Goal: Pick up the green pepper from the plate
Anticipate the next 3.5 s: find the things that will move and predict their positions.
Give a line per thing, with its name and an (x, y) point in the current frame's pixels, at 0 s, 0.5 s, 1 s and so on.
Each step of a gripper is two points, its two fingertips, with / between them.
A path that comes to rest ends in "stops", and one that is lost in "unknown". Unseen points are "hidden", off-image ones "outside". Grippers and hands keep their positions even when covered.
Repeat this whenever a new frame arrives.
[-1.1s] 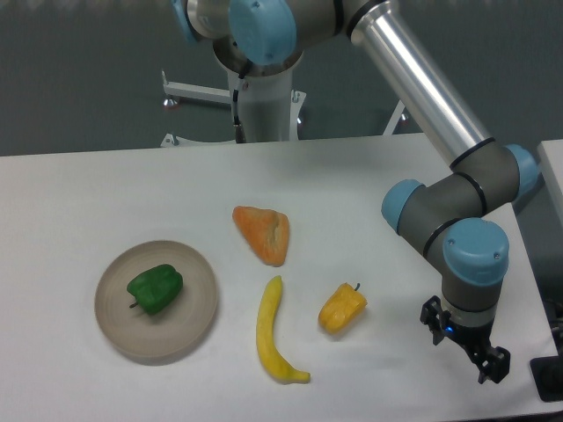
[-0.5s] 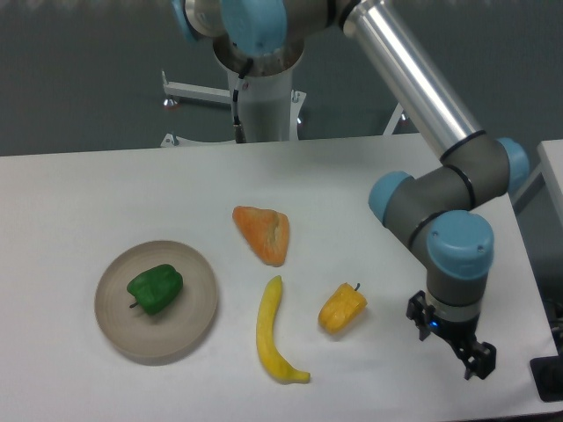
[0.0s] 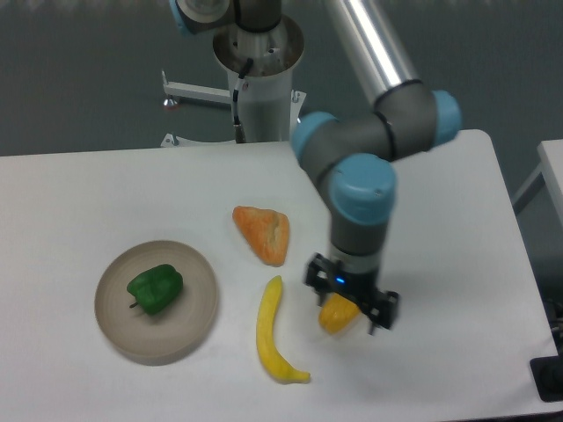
green pepper: (156, 288) (156, 288) (156, 288) (156, 288) (156, 288) (153, 288) (173, 290) (201, 293)
gripper: (379, 333)/(331, 307) (251, 289)/(212, 261) (193, 290)/(161, 258) (179, 289)/(148, 258) (173, 296)/(143, 265) (168, 295)/(147, 274) (163, 295)/(146, 278) (278, 286)/(259, 268)

